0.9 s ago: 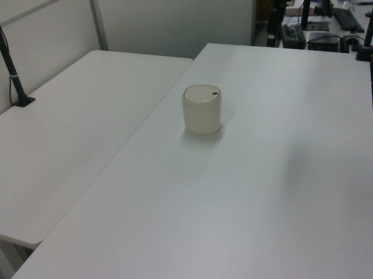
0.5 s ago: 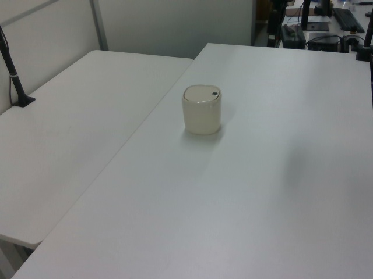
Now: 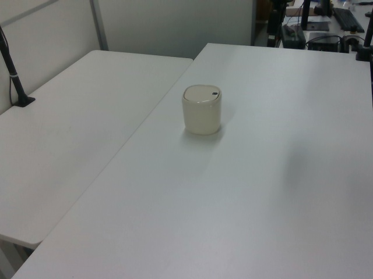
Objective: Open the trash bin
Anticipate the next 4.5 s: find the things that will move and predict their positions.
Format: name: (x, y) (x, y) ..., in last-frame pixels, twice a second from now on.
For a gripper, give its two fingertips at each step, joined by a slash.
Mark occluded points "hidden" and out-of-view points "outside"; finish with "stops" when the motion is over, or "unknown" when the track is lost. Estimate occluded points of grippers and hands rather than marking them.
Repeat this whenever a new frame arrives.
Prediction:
gripper: (276, 36)/(270, 47) (276, 36)/(271, 46) (275, 35)/(275, 45) (245, 43)/(240, 49) (218, 62)/(218, 62) (212, 85)/(212, 85) (211, 93)/(211, 93) (218, 69)/(217, 70) (257, 38)/(244, 43) (279, 33)/(266, 42)

